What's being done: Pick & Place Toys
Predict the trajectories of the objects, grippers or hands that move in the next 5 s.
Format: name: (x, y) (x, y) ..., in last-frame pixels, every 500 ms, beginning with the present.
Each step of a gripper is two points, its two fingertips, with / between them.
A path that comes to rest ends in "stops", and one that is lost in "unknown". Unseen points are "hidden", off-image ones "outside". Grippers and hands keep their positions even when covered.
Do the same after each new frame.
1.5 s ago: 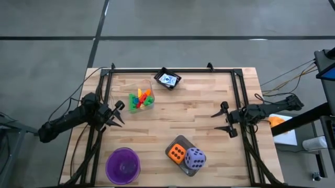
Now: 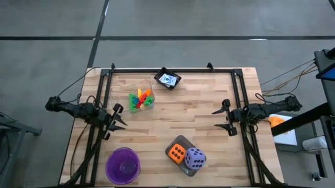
robot's left gripper: (127, 126)/(125, 130) (128, 126)/(127, 129) (129, 124)/(127, 127) (129, 123)/(128, 126) (132, 112)/(132, 115) (132, 108)/(132, 111) stops
robot's right gripper: (214, 125)/(211, 115) (211, 123)/(210, 113) (214, 126)/(212, 115) (211, 115)/(211, 105) stops

